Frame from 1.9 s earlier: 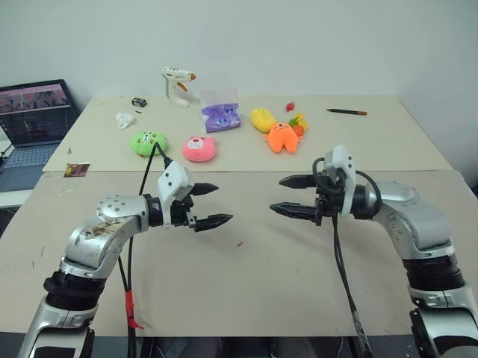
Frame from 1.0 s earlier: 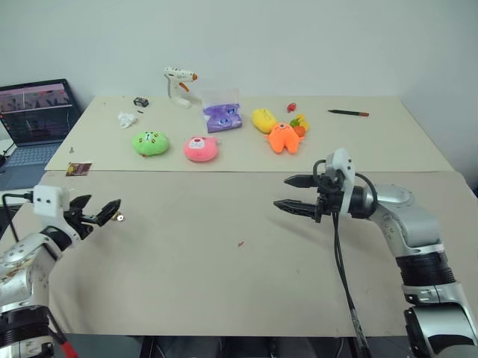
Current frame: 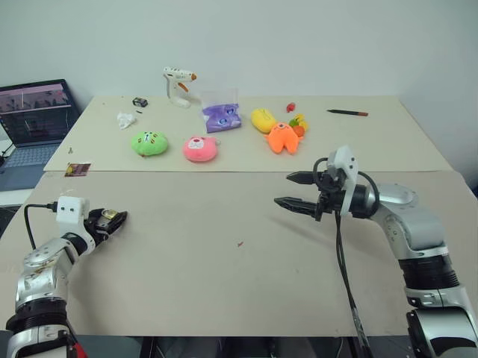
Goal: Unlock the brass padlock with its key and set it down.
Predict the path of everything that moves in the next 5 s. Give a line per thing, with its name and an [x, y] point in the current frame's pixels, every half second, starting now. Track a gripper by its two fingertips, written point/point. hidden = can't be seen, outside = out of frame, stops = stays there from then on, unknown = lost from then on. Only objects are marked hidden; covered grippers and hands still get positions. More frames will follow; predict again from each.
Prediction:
brass padlock: [108, 214] [143, 212] [195, 217] [202, 222] [207, 224] [202, 223] [203, 222] [204, 222] [203, 221] [206, 214] [225, 229]
small silver key: hidden hidden hidden [211, 232] [214, 232] [209, 231] [209, 231] [210, 229] [210, 228] [214, 219] [235, 232]
left gripper: [105, 209]/[127, 212] [141, 203]/[159, 209] [193, 211]/[210, 218] [182, 184]/[205, 198] [180, 181]/[187, 208] [197, 207]/[186, 236] [214, 205]/[200, 233] [218, 204]/[205, 231] [218, 204]/[206, 230] [215, 209]/[211, 221] [233, 226]/[234, 234]
right gripper: [286, 177]/[274, 200] [286, 176]/[274, 198] [286, 175]/[273, 197] [284, 176]/[271, 199] [281, 180]/[268, 204] [281, 186]/[264, 208] [278, 190]/[260, 212] [284, 194]/[264, 215] [291, 198]/[270, 218] [291, 195]/[270, 215] [284, 194]/[264, 215]

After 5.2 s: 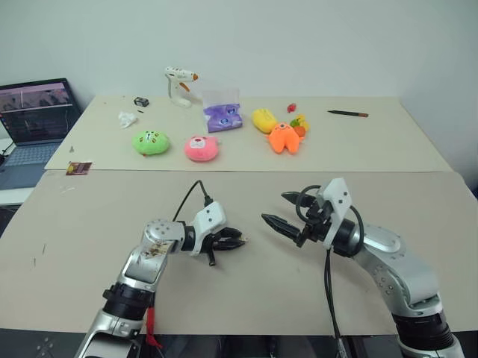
brass padlock: [234, 238] [229, 236] [230, 236] [229, 236] [228, 236] [228, 225] [226, 183] [235, 200] [239, 205] [244, 210] [246, 213]
small silver key: [245, 239] [241, 235] [242, 235] [240, 235] [238, 238] [239, 226] [240, 183] [249, 200] [253, 205] [257, 210] [259, 213]
left gripper: [242, 234]/[245, 242] [229, 226]/[238, 245] [234, 224]/[240, 244] [235, 219]/[238, 241] [232, 231]/[234, 242] [233, 219]/[235, 231] [233, 176]/[234, 189] [242, 192]/[243, 202] [246, 197]/[246, 208] [251, 202]/[250, 213] [253, 205]/[252, 216]
right gripper: [281, 195]/[261, 215] [281, 193]/[261, 213] [280, 191]/[260, 212] [282, 191]/[261, 211] [283, 192]/[262, 212] [287, 192]/[267, 212] [296, 192]/[279, 213] [270, 207]/[261, 230] [268, 207]/[261, 225] [267, 207]/[261, 220] [264, 212]/[263, 214]

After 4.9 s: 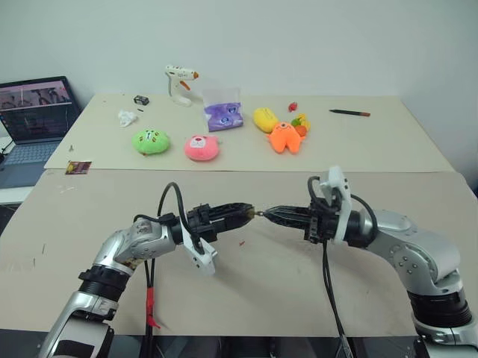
brass padlock: [246, 213] [246, 211] [245, 204] [250, 198] [254, 201] [251, 203] stops
small silver key: [259, 213] [259, 212] [258, 204] [263, 199] [267, 202] [264, 201] hidden hidden hidden hidden hidden
left gripper: [253, 206]/[252, 216] [253, 203]/[252, 214] [252, 197]/[252, 206] [257, 190]/[255, 201] [260, 193]/[259, 205] [258, 195]/[257, 207] [259, 198]/[257, 211] stops
right gripper: [264, 212]/[263, 215] [264, 210]/[263, 213] [263, 203]/[262, 205] [265, 198]/[261, 204] [268, 201]/[261, 213] [268, 197]/[261, 210] [263, 195]/[255, 207] [258, 197]/[252, 207] [256, 199]/[252, 205] stops

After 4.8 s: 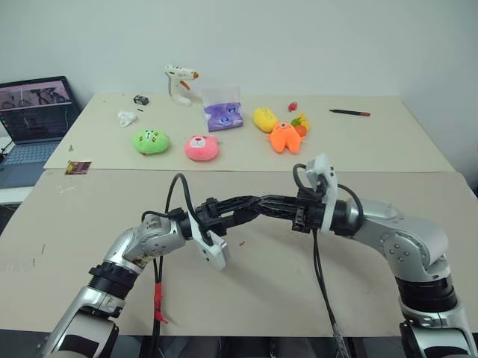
brass padlock: [252, 206] [251, 208] [249, 210] [251, 211] [254, 214] [257, 217] [262, 218] [268, 218] [273, 220] [257, 227] [248, 232]
left gripper: [260, 198]/[259, 213] [252, 191]/[254, 214] [244, 185]/[249, 216] [240, 186]/[245, 213] [244, 191]/[247, 206] [249, 196]/[249, 199] [249, 198]/[250, 201] [248, 196]/[248, 199] [224, 212]/[229, 234] [212, 219]/[219, 253] [209, 213]/[218, 246]
right gripper: [255, 200]/[251, 207] [253, 203]/[250, 209] [251, 205]/[249, 212] [252, 207]/[251, 213] [255, 210]/[254, 216] [258, 213]/[257, 219] [263, 213]/[261, 219] [268, 213]/[266, 218] [272, 215]/[271, 220] [256, 220]/[255, 224] [263, 218]/[261, 227]

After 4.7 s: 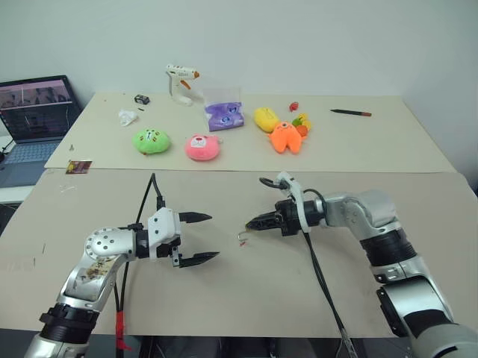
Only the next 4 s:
left gripper: [212, 217]/[220, 252] [207, 210]/[216, 243] [202, 203]/[213, 233] [198, 200]/[211, 228] stops
right gripper: [246, 224]/[246, 227] [273, 214]/[270, 227] [300, 204]/[295, 228] [313, 202]/[307, 231] [295, 218]/[291, 236] [277, 234]/[276, 241] [265, 237]/[264, 240] [257, 233]/[255, 237] [252, 230]/[249, 235]

